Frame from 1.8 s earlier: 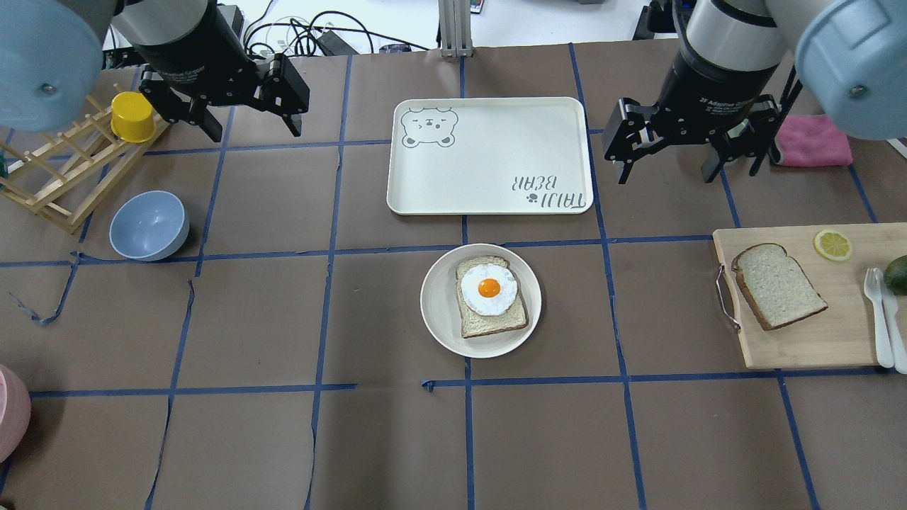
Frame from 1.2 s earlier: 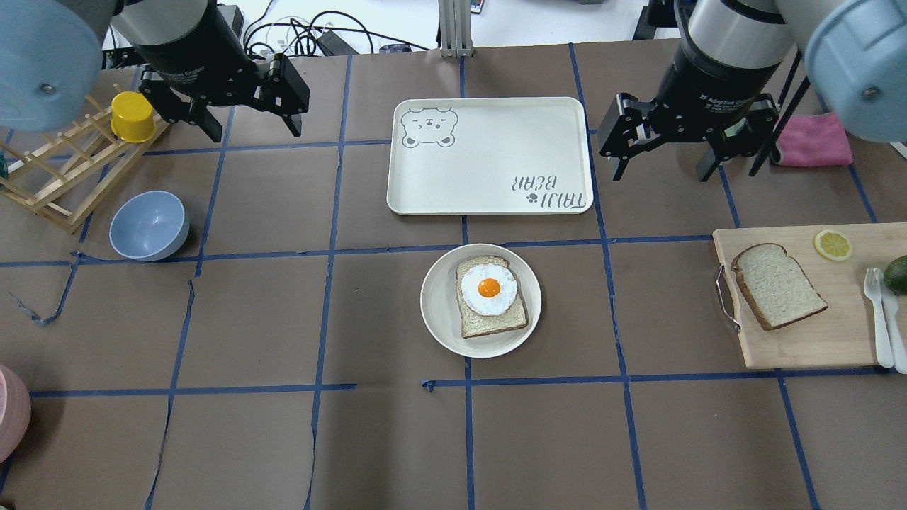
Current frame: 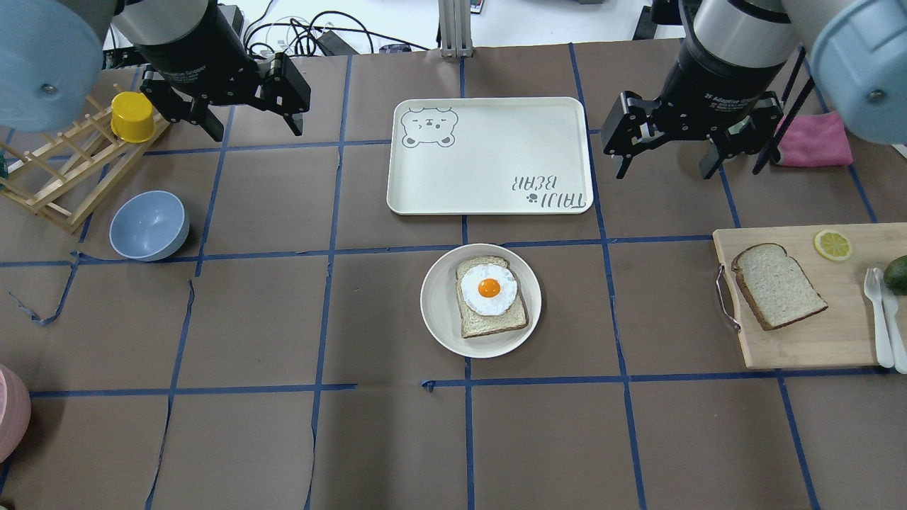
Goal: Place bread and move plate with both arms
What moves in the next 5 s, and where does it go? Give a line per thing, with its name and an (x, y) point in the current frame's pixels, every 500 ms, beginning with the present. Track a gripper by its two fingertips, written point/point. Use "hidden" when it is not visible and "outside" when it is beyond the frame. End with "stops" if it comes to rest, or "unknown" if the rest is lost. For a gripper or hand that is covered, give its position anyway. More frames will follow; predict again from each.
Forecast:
robot's right gripper: (621, 172)/(700, 173) (621, 173)/(700, 173) (633, 172)/(711, 174) (665, 193)/(743, 188) (676, 209)/(748, 207) (702, 227)/(758, 224) (725, 261)/(766, 257) (726, 268)/(761, 266) (731, 271)/(765, 269) (733, 272)/(763, 270) (747, 273)/(753, 273)

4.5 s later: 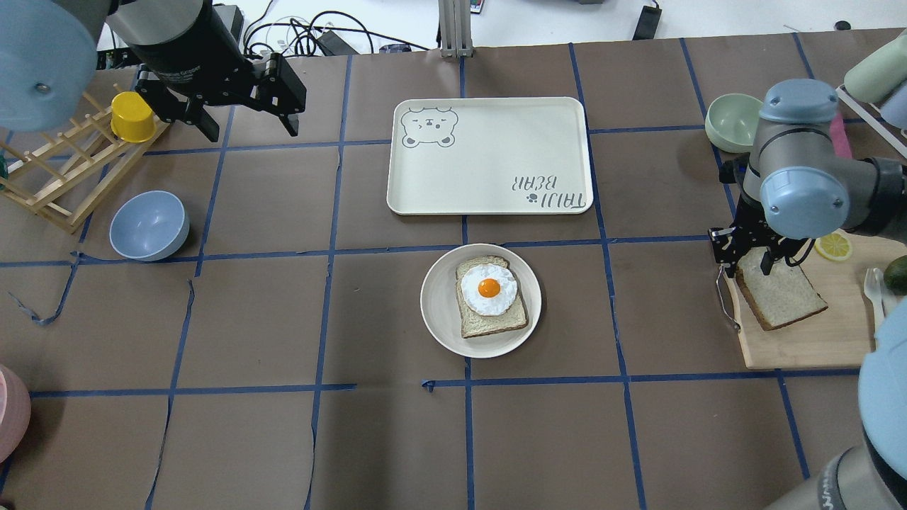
plain bread slice: (778, 286) (781, 289) (773, 278) (765, 266) (755, 253) (693, 239) (600, 263) (529, 291) (508, 299) (501, 302) (495, 299)
robot's right gripper: (734, 272)/(763, 270) (747, 273)/(753, 273) (755, 268)/(762, 268) (764, 253)/(766, 252) (740, 228)/(743, 228) (679, 215)/(683, 215) (572, 242)/(575, 243) (506, 271)/(509, 271) (489, 278)/(492, 278) (477, 284)/(479, 284) (472, 279)/(474, 279)

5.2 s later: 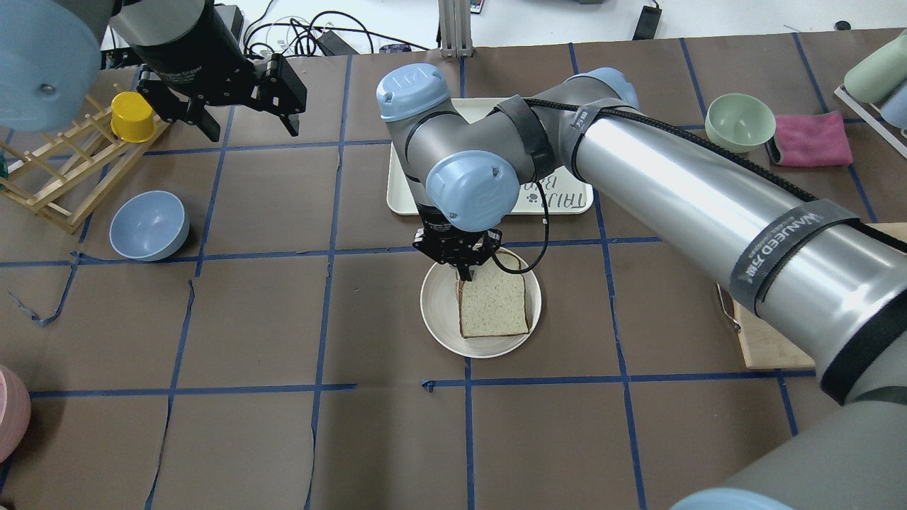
robot's left gripper: (221, 136)/(293, 130) (221, 136)/(294, 131) (221, 136)/(293, 130) (219, 137)/(292, 131) (218, 137)/(291, 131) (218, 137)/(291, 132) (218, 138)/(291, 132) (226, 152)/(297, 146) (262, 192)/(324, 186) (307, 253)/(361, 246) (358, 281)/(409, 270)
robot's right gripper: (469, 276)/(471, 276) (456, 278)/(460, 278) (448, 256)/(482, 260) (515, 188)/(575, 189) (586, 174)/(654, 170) (604, 170)/(675, 166) (611, 165)/(683, 159) (618, 164)/(693, 157) (620, 168)/(696, 161) stops

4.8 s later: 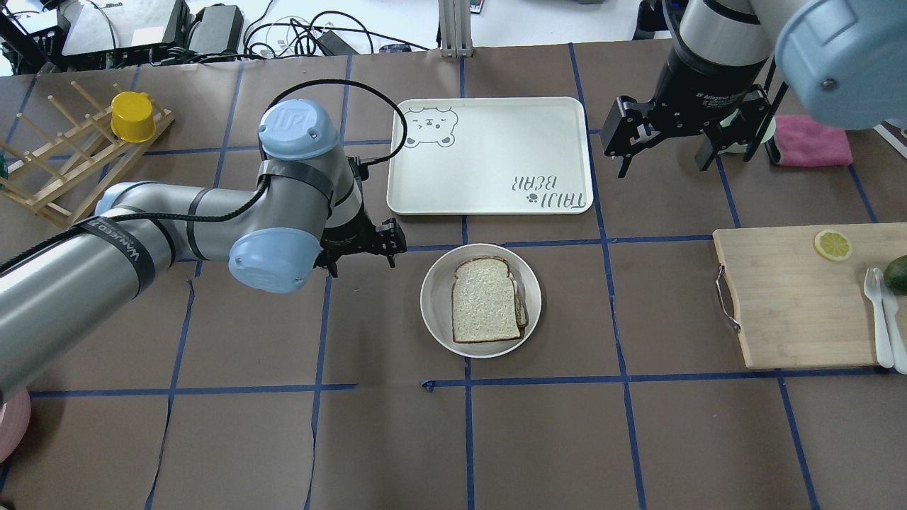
plain bread slice: (486, 299) (486, 299) (477, 300) (466, 300) (463, 286) (462, 261) (462, 239) (464, 198) (466, 149) (476, 141) (479, 150)
round white plate: (480, 300) (480, 300) (474, 299) (466, 298) (462, 284) (458, 260) (457, 237) (458, 198) (462, 146) (474, 140) (478, 149)
bread slice with fried egg: (490, 296) (490, 296) (483, 295) (475, 293) (471, 281) (468, 258) (467, 237) (468, 197) (471, 146) (480, 140) (483, 149)
robot's left gripper: (337, 271)/(390, 262) (378, 297)/(428, 285) (391, 313)/(434, 303) (409, 311)/(419, 309) (406, 296)/(413, 295) (404, 265)/(409, 263) (405, 233)/(409, 232) (402, 199)/(405, 197) (409, 153)/(412, 151) (424, 148)/(427, 146) (429, 159)/(432, 157)

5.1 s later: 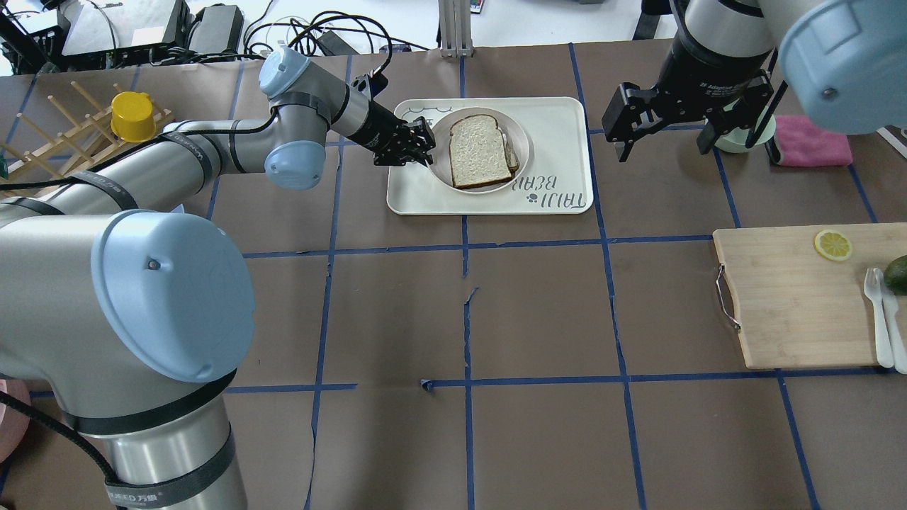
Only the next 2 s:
robot's left gripper: (430, 160)/(432, 158) (418, 151)/(438, 137) (387, 134)/(428, 109) (322, 149)/(379, 129) (268, 165)/(338, 154)

